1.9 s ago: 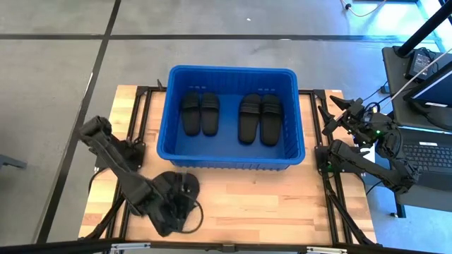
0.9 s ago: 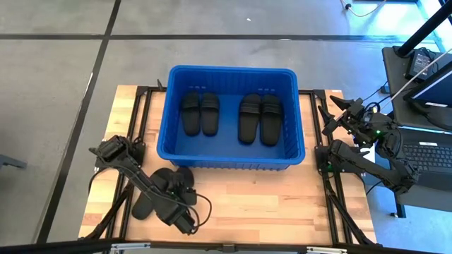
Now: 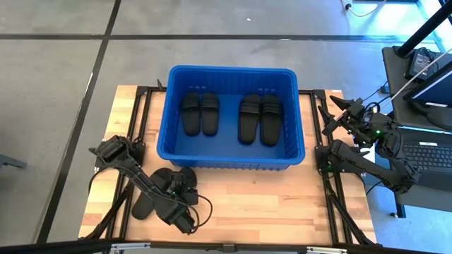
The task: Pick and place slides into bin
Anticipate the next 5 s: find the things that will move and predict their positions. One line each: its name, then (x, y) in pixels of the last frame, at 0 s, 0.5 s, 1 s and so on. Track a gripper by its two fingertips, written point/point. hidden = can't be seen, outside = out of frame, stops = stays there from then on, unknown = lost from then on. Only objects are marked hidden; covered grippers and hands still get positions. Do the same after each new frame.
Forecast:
black slide sandal: (183, 193) (183, 193) (184, 206) (200, 181) (213, 153) (211, 120) (211, 123) (209, 132) stops
robot's left gripper: (186, 183)/(186, 192) (187, 185)/(187, 189) (189, 199)/(189, 199) (205, 204)/(205, 204) (209, 122)/(209, 122) (205, 96)/(205, 96) (210, 109)/(210, 109) (208, 123)/(208, 123) (209, 125)/(209, 126) (209, 123)/(210, 127) (208, 122)/(210, 130)

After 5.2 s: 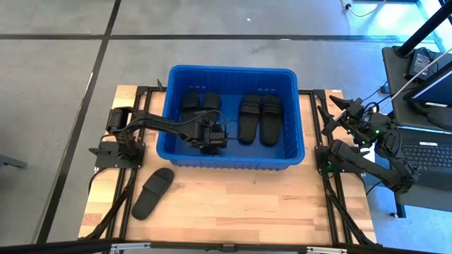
robot's left gripper: (207, 123)/(209, 131) (202, 123)/(204, 132) (207, 117)/(210, 126) (216, 103)/(219, 113) (202, 96)/(204, 105) (201, 98)/(202, 107) (215, 108)/(212, 116) (224, 113)/(220, 122) (221, 111)/(219, 119) (213, 120)/(209, 127) (213, 124)/(209, 131)
robot's right gripper: (318, 106)/(328, 96) (318, 105)/(328, 96) (318, 105)/(328, 96) (318, 105)/(328, 96) (318, 105)/(329, 96) (325, 99)/(338, 93) stops

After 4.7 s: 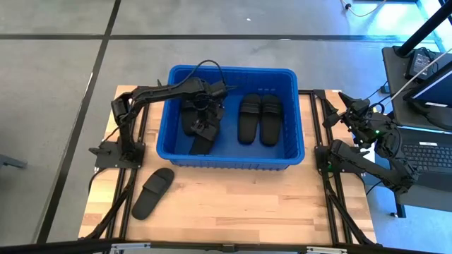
robot's left gripper: (213, 121)/(209, 128) (211, 125)/(207, 133) (206, 123)/(204, 130) (200, 121)/(199, 128) (205, 113)/(203, 121) (214, 118)/(213, 121) (214, 121)/(214, 121) (211, 123)/(211, 123) (208, 124)/(208, 124) (200, 124)/(200, 124) (200, 124)/(200, 124)

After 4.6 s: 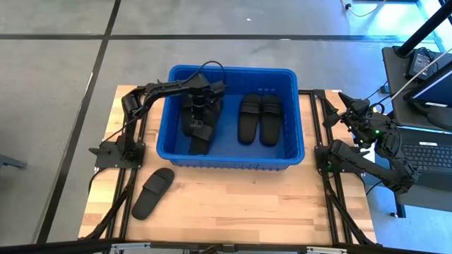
robot's left gripper: (200, 124)/(200, 124) (200, 123)/(200, 123) (200, 121)/(200, 124) (202, 114)/(202, 120) (215, 101)/(215, 107) (207, 124)/(206, 132) (189, 164)/(189, 173) (163, 183)/(164, 191) (153, 185)/(154, 193) (150, 190)/(151, 197) (150, 185)/(151, 192)

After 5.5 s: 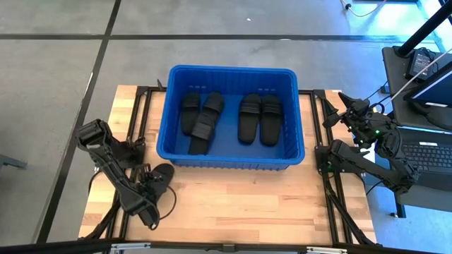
black slide sandal: (154, 189) (157, 190) (161, 191) (170, 197) (189, 202) (189, 169) (185, 127) (182, 123) (180, 129) stops
robot's left gripper: (152, 179)/(153, 186) (155, 179)/(156, 186) (159, 183)/(160, 187) (164, 187)/(165, 187) (185, 196)/(185, 196) (197, 139)/(197, 139) (186, 103)/(186, 103) (183, 105)/(183, 105) (180, 115)/(180, 115) (179, 120)/(179, 120) (180, 119)/(181, 123)

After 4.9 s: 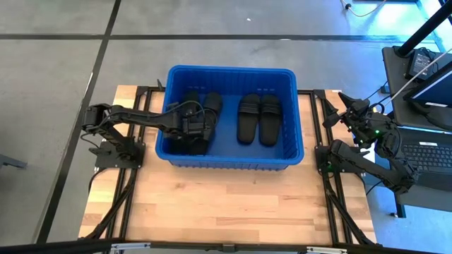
robot's left gripper: (180, 119)/(181, 122) (179, 123)/(181, 129) (181, 120)/(183, 128) (192, 106)/(195, 113) (213, 119)/(213, 127) (212, 117)/(213, 122) (207, 127)/(207, 132) (203, 129)/(203, 134) (200, 127)/(201, 132) (202, 131)/(203, 136) (203, 135)/(203, 135)

